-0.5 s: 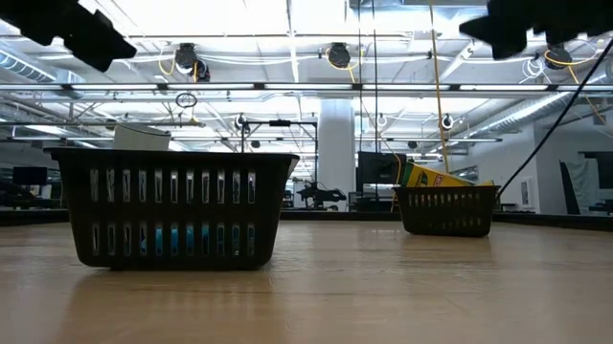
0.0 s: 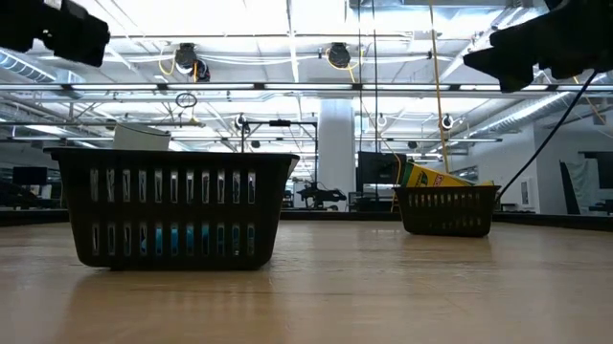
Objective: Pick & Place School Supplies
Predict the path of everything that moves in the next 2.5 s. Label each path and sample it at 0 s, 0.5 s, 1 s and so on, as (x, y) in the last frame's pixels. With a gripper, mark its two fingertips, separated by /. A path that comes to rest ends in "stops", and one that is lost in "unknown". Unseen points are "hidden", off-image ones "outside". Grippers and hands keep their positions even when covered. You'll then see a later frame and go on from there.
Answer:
robot's left gripper: (107, 28)/(64, 8) (110, 53)/(76, 39) (109, 65)/(79, 50) (123, 75)/(101, 64) (143, 88)/(127, 79) (157, 107)/(145, 100)
robot's right gripper: (487, 35)/(464, 55) (492, 41)/(469, 62) (498, 73)/(475, 87) (474, 86)/(461, 92) (455, 107)/(451, 107) (445, 126)/(445, 125)

